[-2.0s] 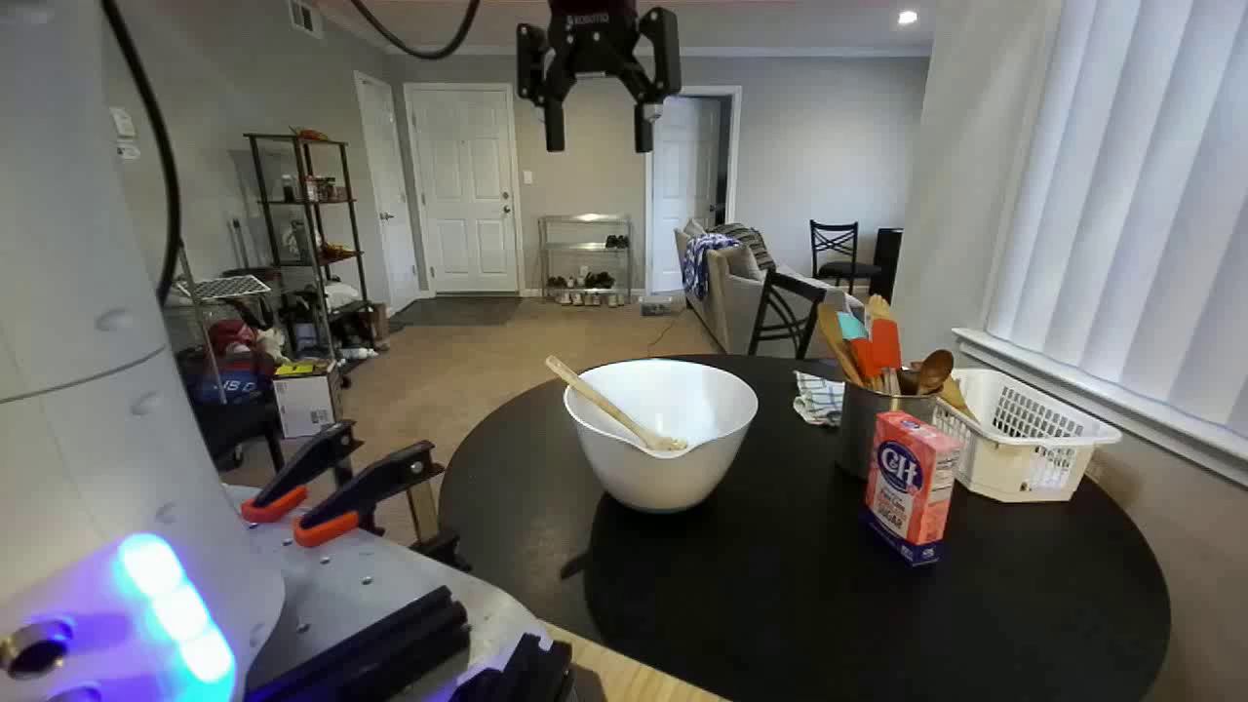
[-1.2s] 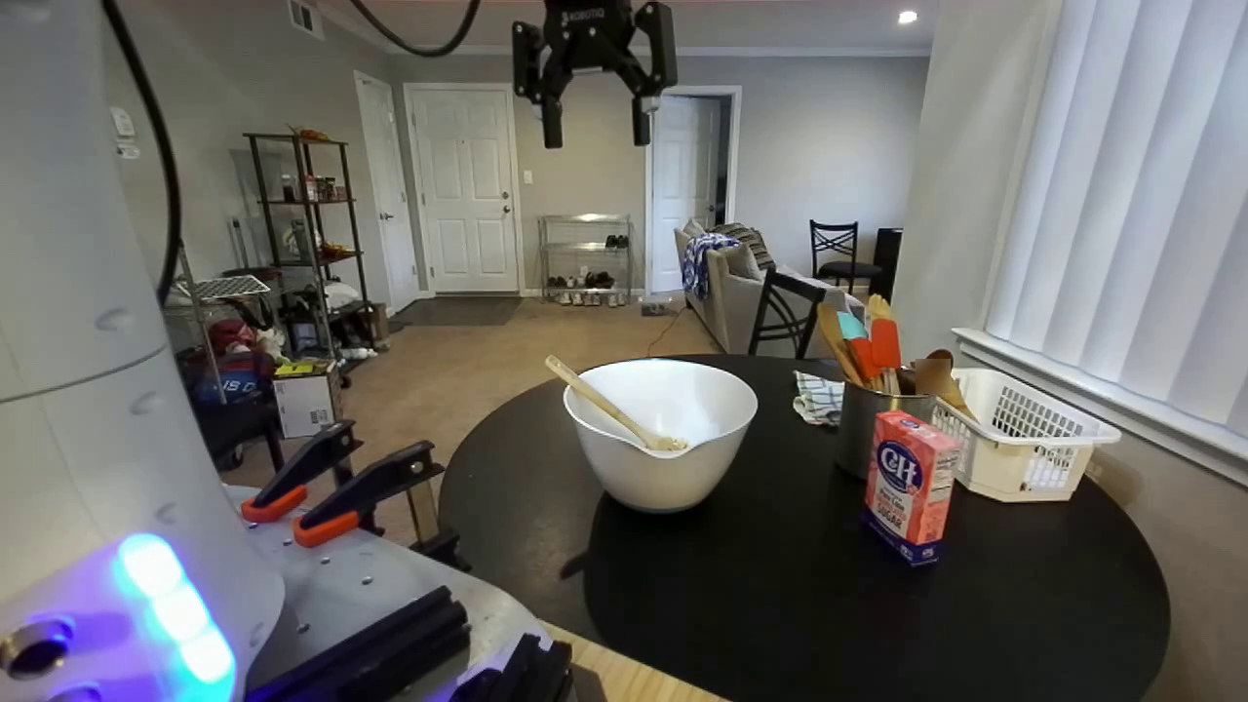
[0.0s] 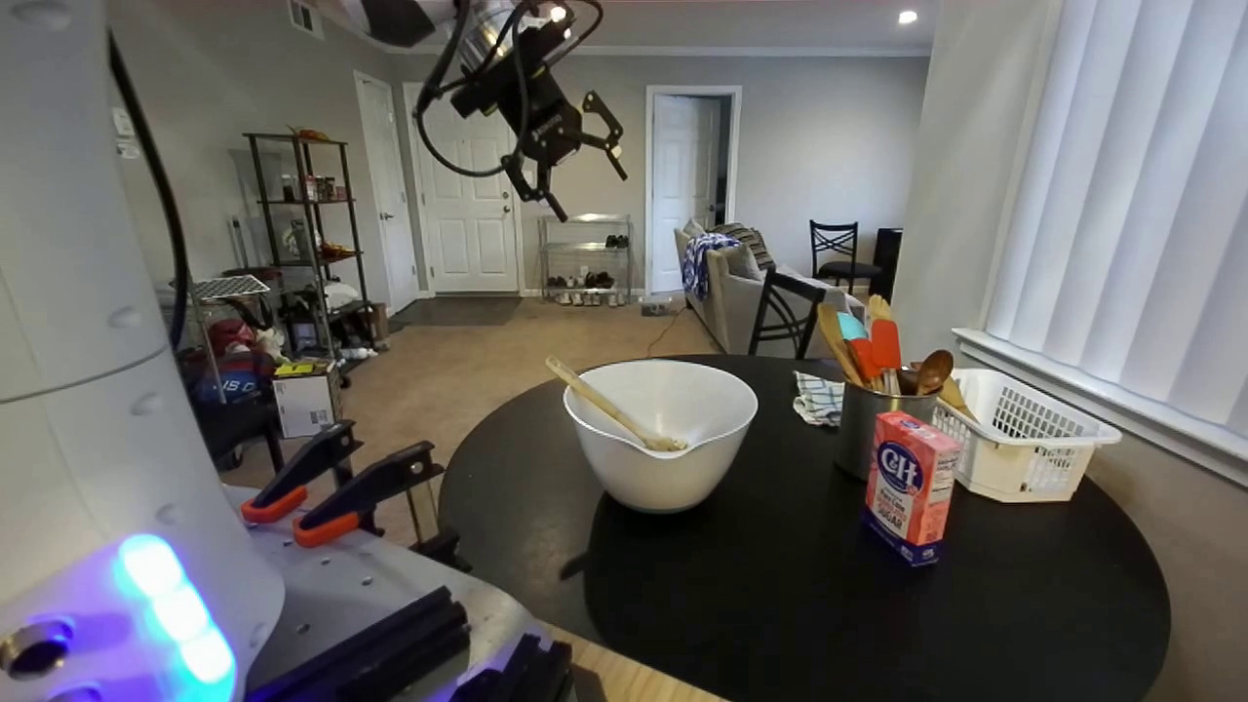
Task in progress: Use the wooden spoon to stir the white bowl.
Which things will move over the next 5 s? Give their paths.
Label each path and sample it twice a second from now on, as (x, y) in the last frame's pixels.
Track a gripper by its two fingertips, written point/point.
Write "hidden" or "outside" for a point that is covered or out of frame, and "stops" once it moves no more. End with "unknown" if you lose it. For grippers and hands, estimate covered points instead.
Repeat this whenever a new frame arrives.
gripper: (623, 179)/(569, 218) (622, 174)/(567, 213) (607, 187)/(555, 223) (588, 238)/(546, 275) (606, 302)/(566, 335) (609, 326)/(569, 357) (603, 325)/(563, 358) (583, 341)/(545, 374) (600, 348)/(563, 383) (588, 353)/(552, 387) (569, 354)/(532, 389)

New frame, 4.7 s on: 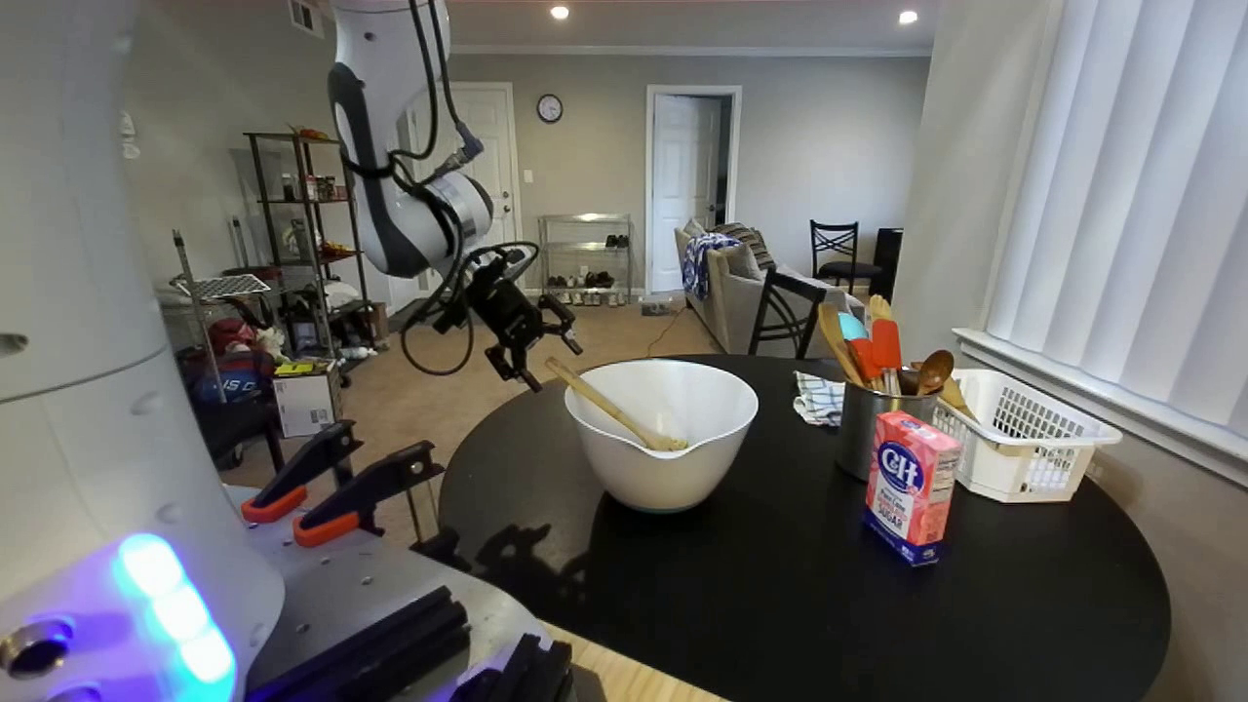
gripper: (579, 354)/(543, 388) (569, 354)/(534, 389) (575, 354)/(543, 388) (581, 355)/(557, 382) (574, 362)/(565, 372) (571, 367)/(567, 372) (577, 370)/(561, 387) (579, 359)/(548, 390) (581, 354)/(549, 388) (582, 356)/(551, 388) (578, 369)/(563, 384)

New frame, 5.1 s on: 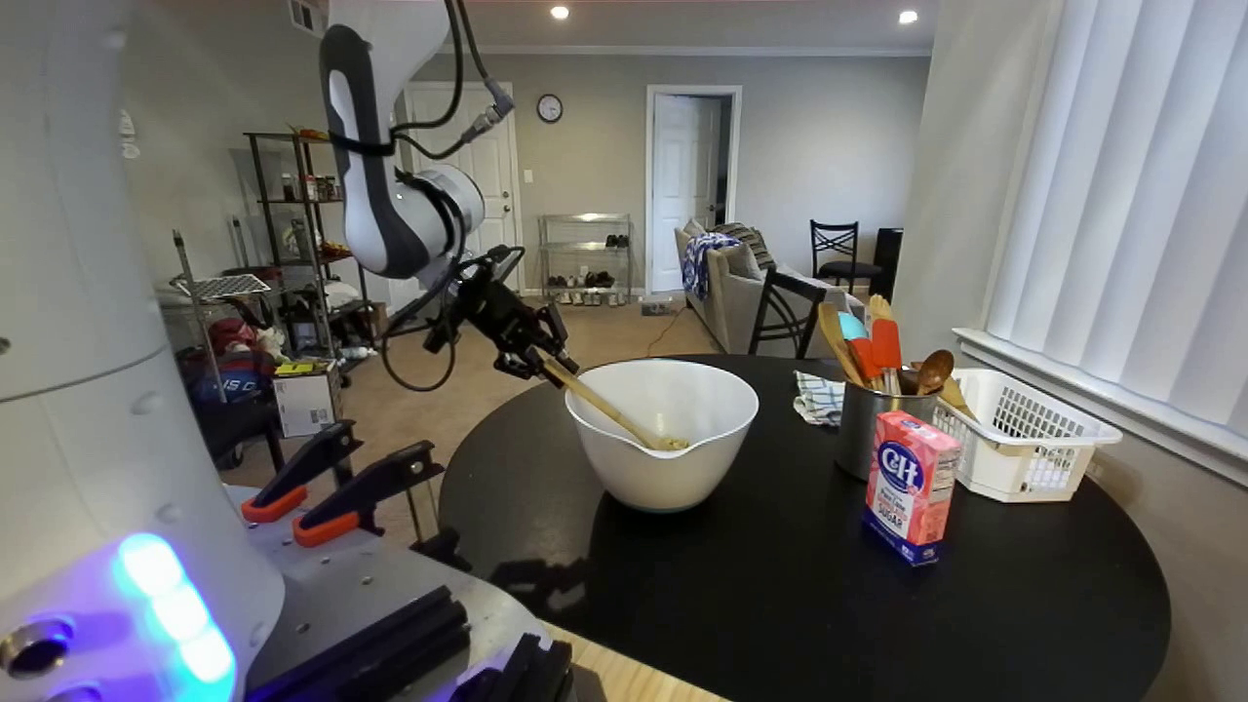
wooden spoon: (614, 409) (615, 409) (616, 410) (616, 411) (616, 411) (628, 402) (640, 395) (652, 389) (657, 386) (652, 382) (646, 378)
gripper: (577, 371)/(564, 384) (571, 372)/(567, 377) (570, 370)/(562, 379) (570, 361)/(546, 385) (564, 371)/(557, 379) (574, 358)/(570, 363) (609, 335)/(604, 338) (633, 328)/(627, 329) (638, 328)/(632, 328) (630, 324)/(624, 324) (623, 308)/(617, 309)

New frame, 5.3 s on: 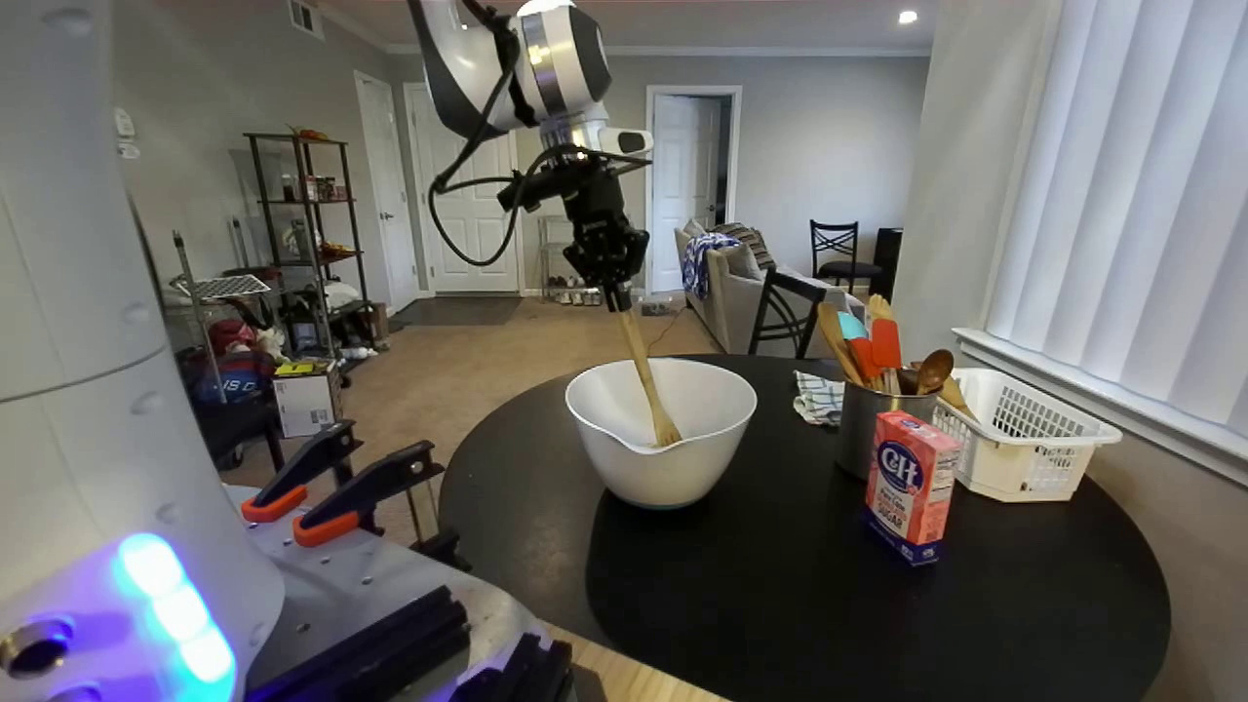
wooden spoon: (647, 380) (611, 377) (610, 373) (613, 378) (615, 386) (626, 390) (638, 392) (651, 393) (653, 386) (628, 385) (632, 394)
gripper: (624, 310)/(618, 311) (602, 308)/(596, 307) (607, 298)/(602, 296) (601, 310)/(596, 308) (604, 321)/(599, 319) (620, 322)/(615, 321) (634, 333)/(629, 333) (627, 332)/(622, 332) (626, 325)/(622, 324) (602, 322)/(598, 320) (601, 330)/(597, 329)

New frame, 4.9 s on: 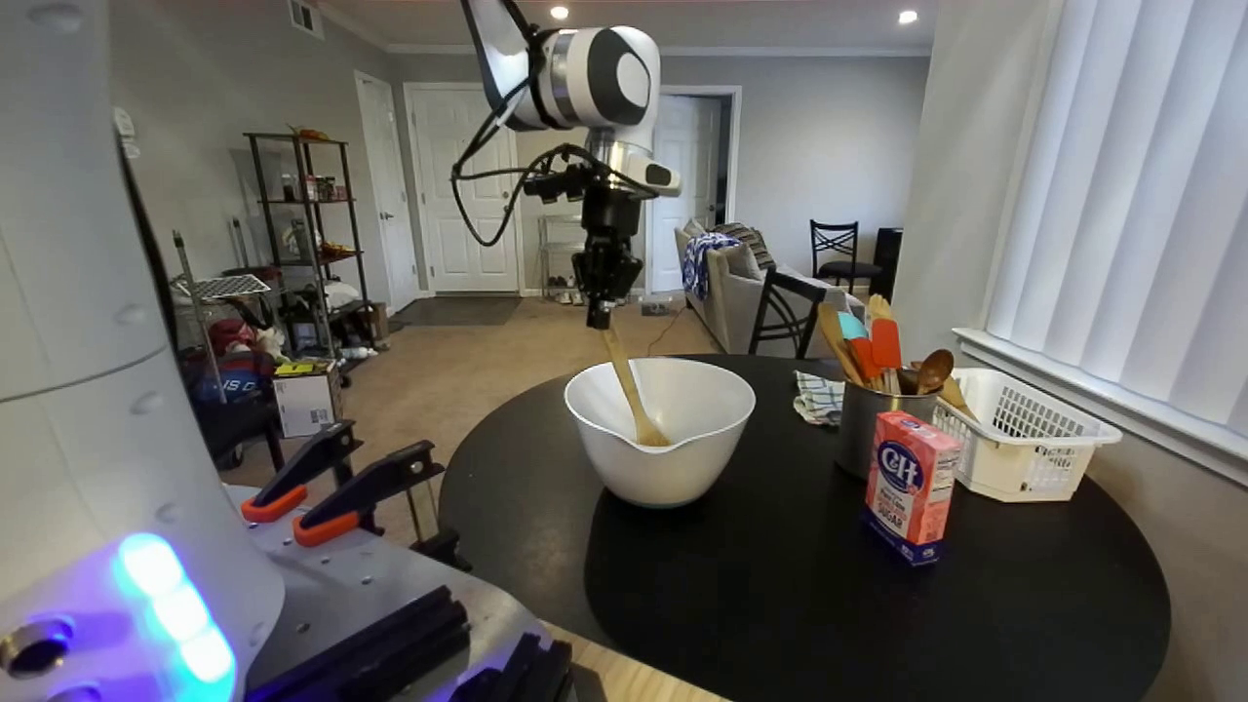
wooden spoon: (632, 394) (634, 398) (612, 394) (611, 385) (610, 376) (626, 388) (655, 386) (638, 383) (622, 379) (614, 378) (643, 385)
gripper: (600, 329)/(595, 328) (609, 333)/(604, 333) (588, 327)/(584, 326) (572, 312)/(568, 310) (583, 311)/(580, 309) (597, 323)/(594, 321) (626, 323)/(623, 323) (603, 322)/(600, 322) (574, 315)/(570, 314) (589, 309)/(585, 308) (616, 322)/(613, 321)

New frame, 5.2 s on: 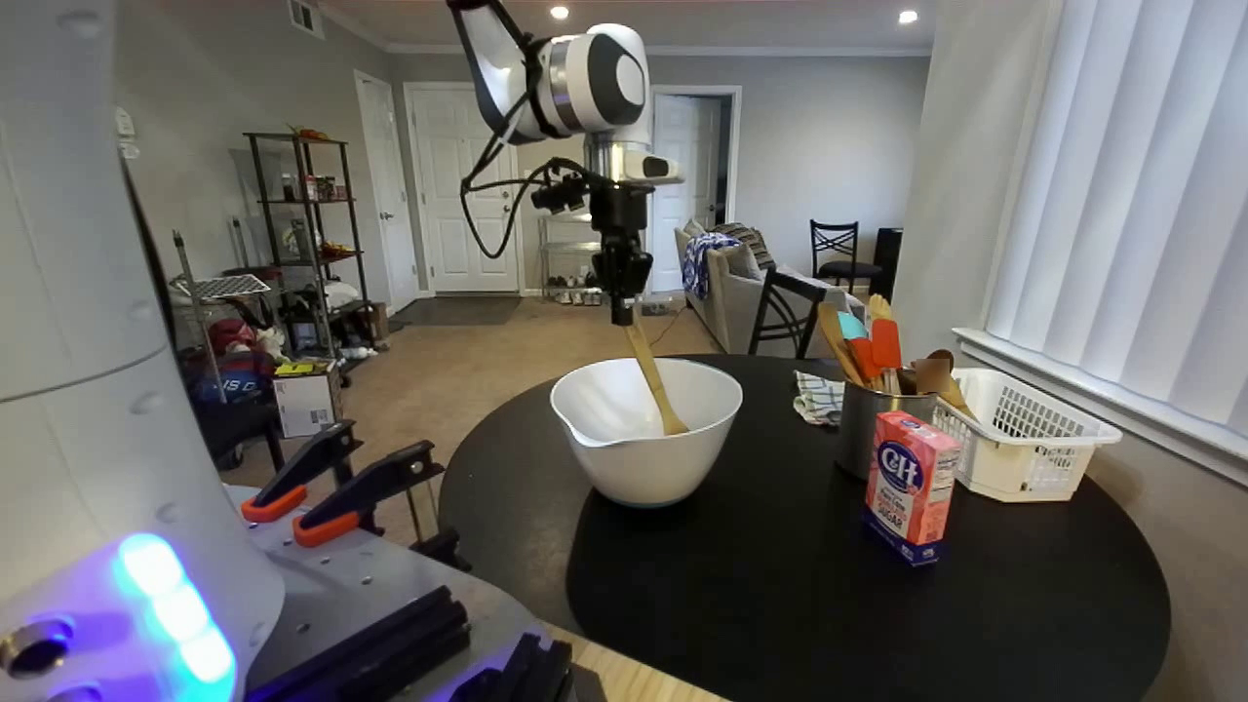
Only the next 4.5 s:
wooden spoon: (655, 388) (617, 397) (588, 390) (600, 387) (627, 386) (633, 390) (623, 391) (606, 389) (589, 387) (589, 386)
gripper: (624, 326)/(621, 325) (588, 336)/(584, 336) (553, 327)/(548, 325) (564, 322)/(560, 320) (588, 325)/(584, 323) (607, 332)/(604, 332) (570, 329)/(566, 329) (544, 321)/(540, 320) (552, 320)/(549, 318) (558, 323)/(555, 321)

